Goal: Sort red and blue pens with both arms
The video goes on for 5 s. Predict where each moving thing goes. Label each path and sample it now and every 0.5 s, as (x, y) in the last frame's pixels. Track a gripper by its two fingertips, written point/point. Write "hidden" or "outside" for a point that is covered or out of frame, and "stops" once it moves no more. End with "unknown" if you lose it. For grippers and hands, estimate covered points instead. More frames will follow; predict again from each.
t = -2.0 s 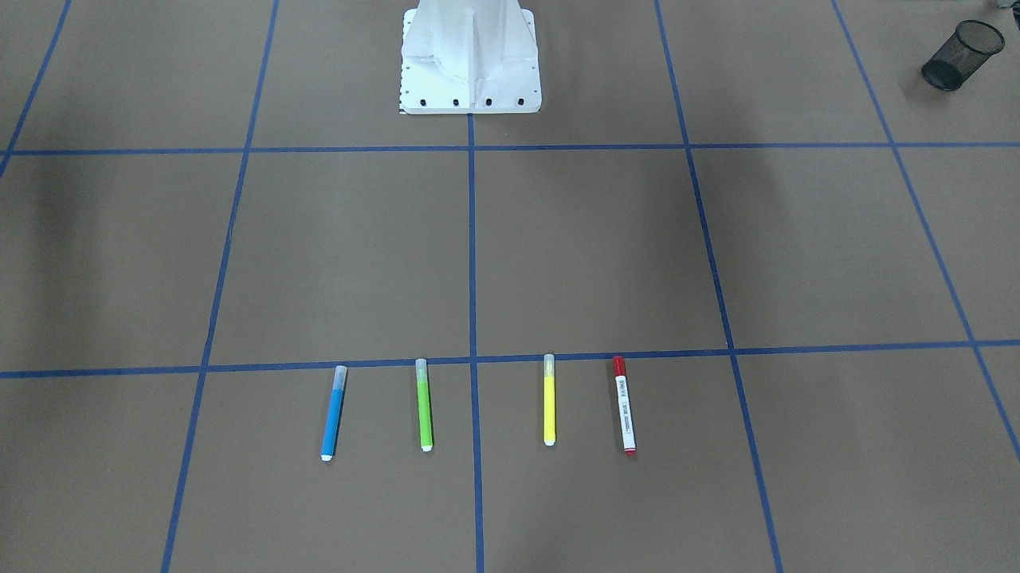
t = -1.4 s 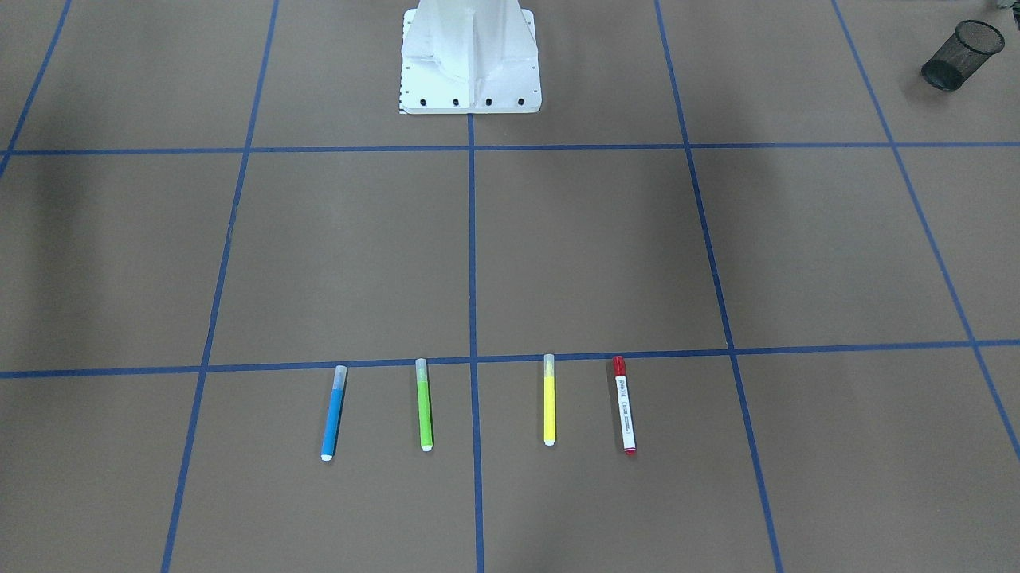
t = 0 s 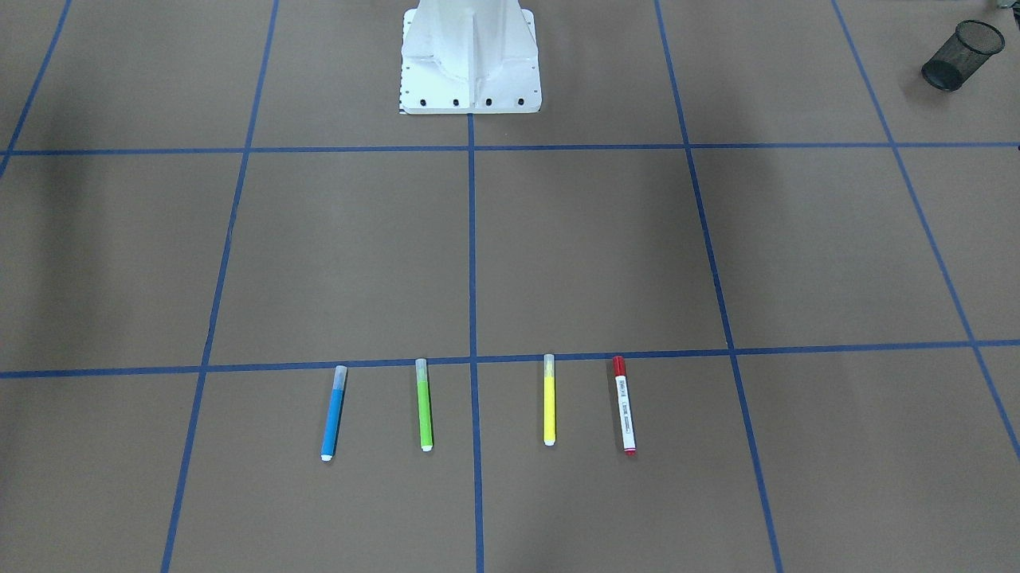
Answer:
robot's left gripper: outside outside outside outside/(1018, 164) (990, 229)/(930, 214) (872, 295)/(810, 279) (758, 348)/(698, 337) (680, 392)/(621, 386) (646, 421)/(588, 419) (646, 427)/(594, 427) (640, 431)/(597, 431)

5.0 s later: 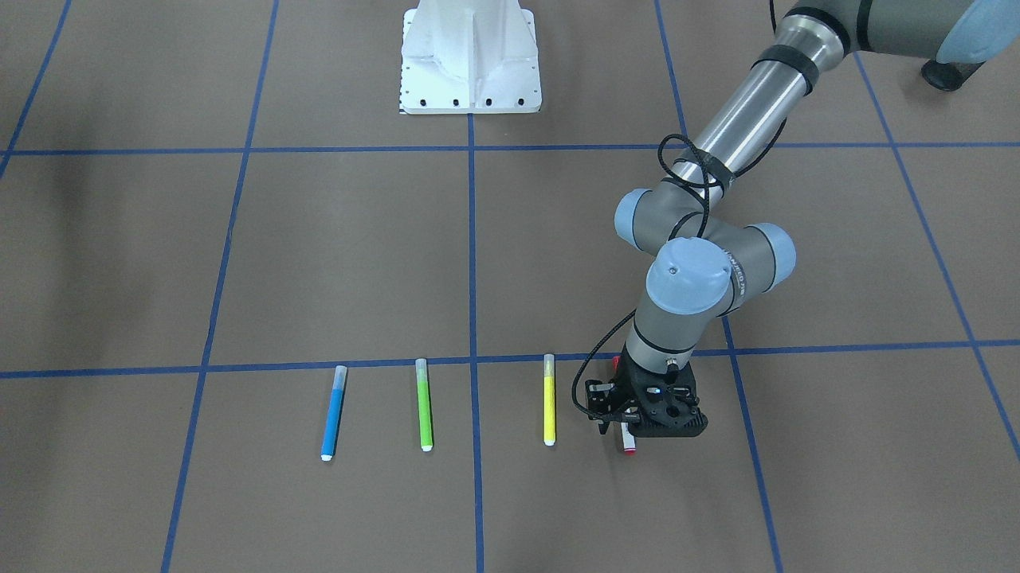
red and white marker: (625, 406) (624, 406) (623, 406) (678, 377) (744, 343) (811, 308) (917, 227) (1011, 139) (1018, 73) (1018, 54) (1018, 35)
robot's left gripper: (640, 432)/(598, 431) (635, 434)/(604, 433) (628, 435)/(613, 434) (619, 435)/(609, 435) (645, 415)/(635, 415) (788, 351)/(778, 351) (925, 271)/(917, 272) outside outside outside outside

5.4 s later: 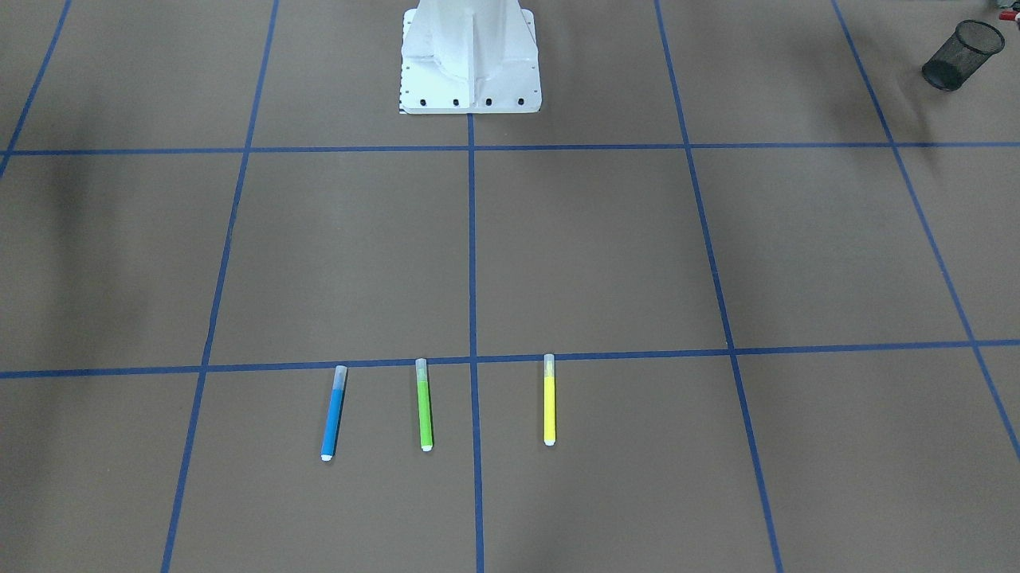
robot's left gripper: outside outside outside outside outside/(1018, 43) outside outside outside outside outside outside

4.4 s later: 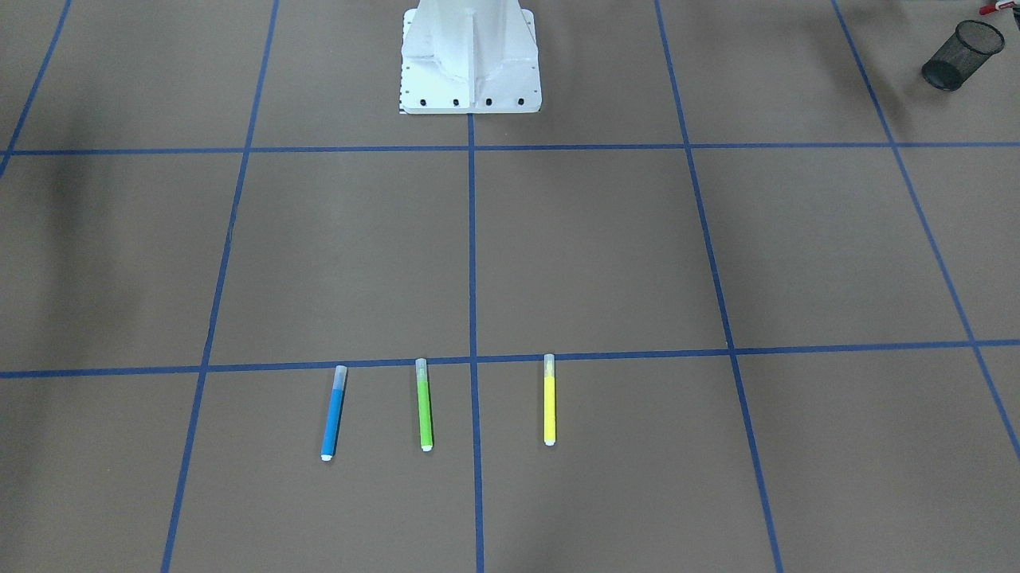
red and white marker: (1012, 3) (1014, 9) (1009, 21) (991, 42) (977, 37) (969, 35) (964, 40) (963, 44) (963, 48) hidden hidden
robot's left gripper: outside outside outside outside outside outside outside outside outside (1014, 253)/(975, 244) (954, 281)/(914, 274)
robot's right gripper: outside outside outside outside outside outside outside outside outside outside (60, 263)/outside

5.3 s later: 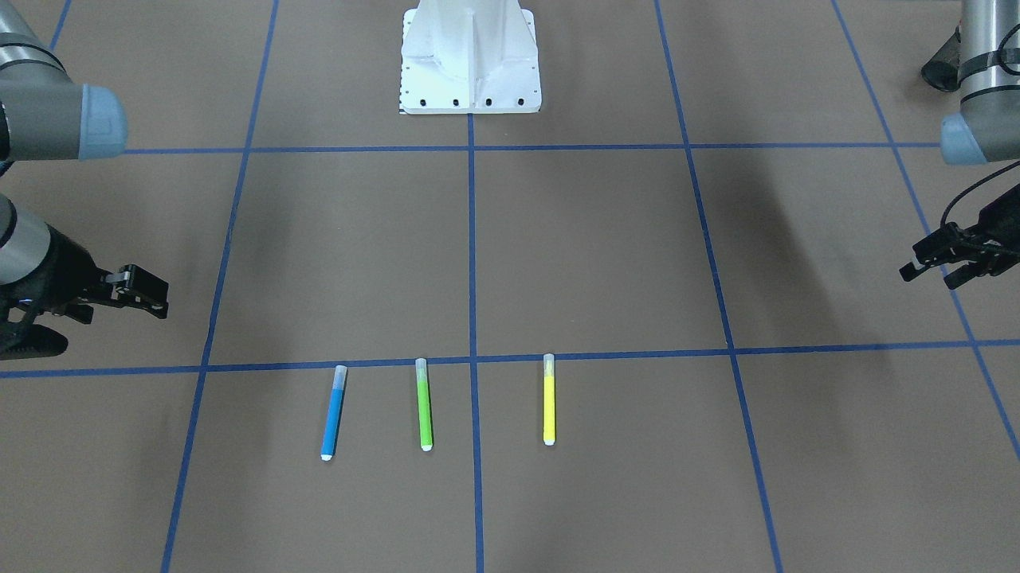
blue pen: (333, 414) (333, 414) (333, 414) (333, 414) (333, 414) (333, 414) (333, 414) (307, 411) (243, 397) (164, 368) hidden
robot's left gripper: (943, 288)/(902, 280) (971, 303)/(921, 291) outside/(973, 289) outside/(984, 284) stops
robot's right gripper: (136, 301)/(64, 306) (204, 324)/(136, 327) (243, 354)/(177, 353) (295, 402)/(232, 401) (335, 419)/(276, 417) (340, 428)/(290, 425) (341, 432)/(306, 430) (323, 438)/(311, 437) (237, 416)/(225, 415) (103, 370)/(90, 370) outside

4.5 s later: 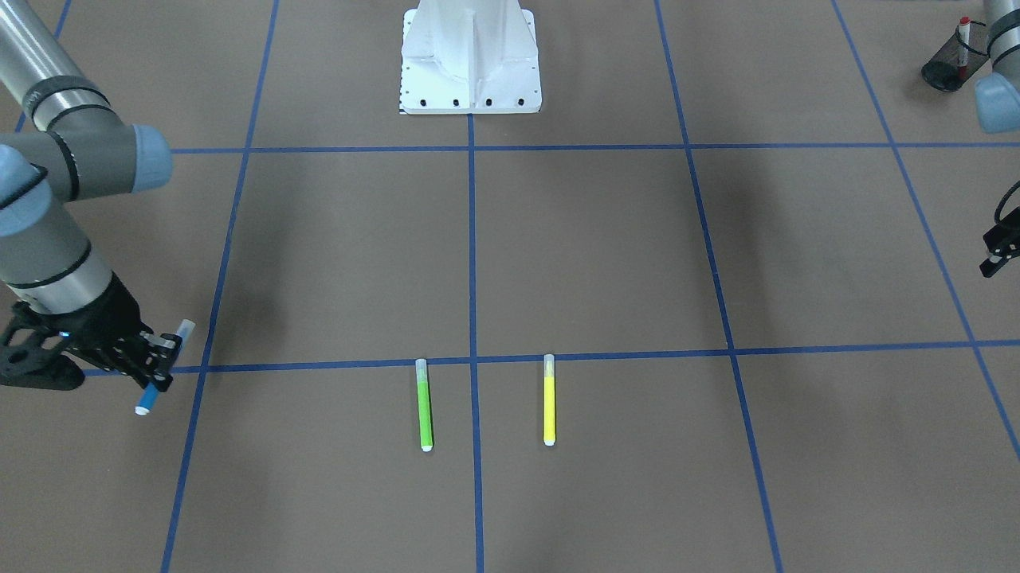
robot's right gripper: (105, 371)/(92, 370) outside outside outside outside outside outside outside outside outside outside

